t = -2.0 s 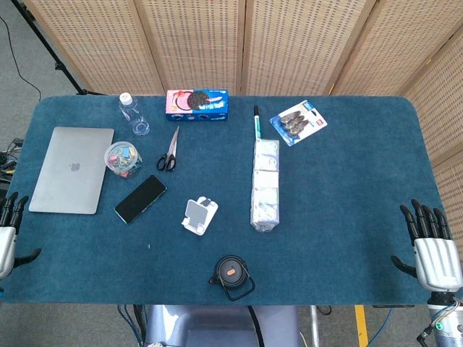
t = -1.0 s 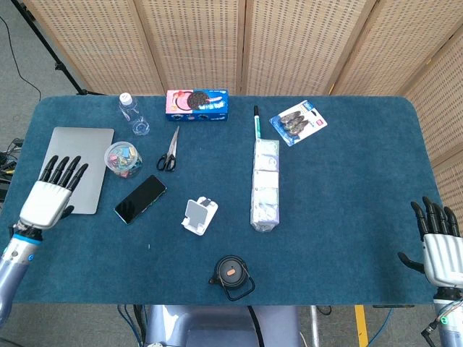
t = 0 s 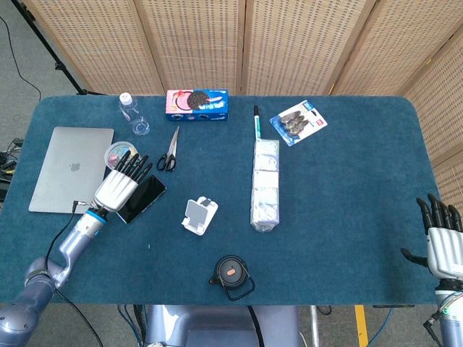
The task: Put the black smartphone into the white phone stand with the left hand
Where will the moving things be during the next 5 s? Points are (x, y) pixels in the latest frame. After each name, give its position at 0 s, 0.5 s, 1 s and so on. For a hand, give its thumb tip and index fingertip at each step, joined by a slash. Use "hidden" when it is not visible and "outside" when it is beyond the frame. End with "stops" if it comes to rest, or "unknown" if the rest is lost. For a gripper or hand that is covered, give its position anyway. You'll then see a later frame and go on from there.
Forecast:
black smartphone: (140, 200) (142, 200) (145, 204) (157, 206) (163, 208) (164, 209) (164, 209) (164, 209) (164, 209) (160, 210) (155, 208)
left robot hand: (133, 197)/(152, 164) (131, 200)/(149, 167) (136, 203)/(156, 174) (147, 208)/(170, 184) (154, 210)/(178, 191) (154, 210)/(182, 194) (155, 210)/(186, 203) (153, 212)/(187, 205) (153, 212)/(186, 207) (148, 213)/(182, 209) (143, 213)/(171, 210)
right robot hand: (402, 249)/(417, 199) (402, 249)/(418, 198) (402, 249)/(419, 198) (402, 249)/(420, 198) (403, 249)/(421, 197) (406, 247)/(425, 196) (409, 246)/(430, 195) (410, 246)/(431, 196) (408, 247)/(429, 197) stops

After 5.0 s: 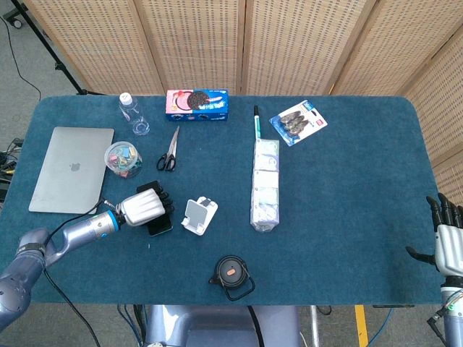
black smartphone: (155, 208) (155, 194) (173, 187) (189, 190) (191, 195) (195, 196) (200, 196) (203, 197) (204, 199) (206, 202) (206, 204)
left robot hand: (143, 213)/(171, 210) (144, 200)/(172, 199) (159, 199)/(189, 200) (173, 199)/(206, 190) (171, 201)/(214, 193) (175, 201)/(222, 195) (181, 202)/(230, 196) (184, 203)/(233, 195) (185, 204)/(235, 196) (188, 207)/(239, 199) (189, 208)/(239, 199)

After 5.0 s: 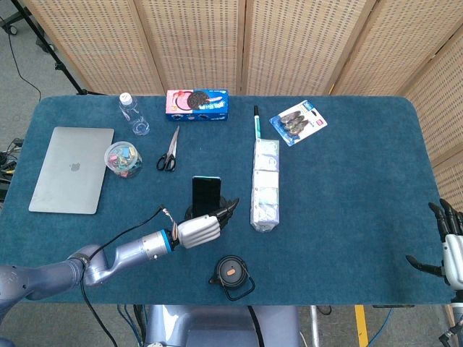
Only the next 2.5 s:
left robot hand: (189, 208)/(239, 199) (190, 210)/(240, 201) (191, 212)/(241, 201) (191, 211)/(240, 200) (181, 206)/(220, 191) (163, 197)/(188, 176)
right robot hand: (407, 256)/(430, 203) (407, 257)/(430, 203) (407, 257)/(430, 204) (406, 258)/(428, 204) (403, 259)/(424, 206) (400, 261)/(419, 207)

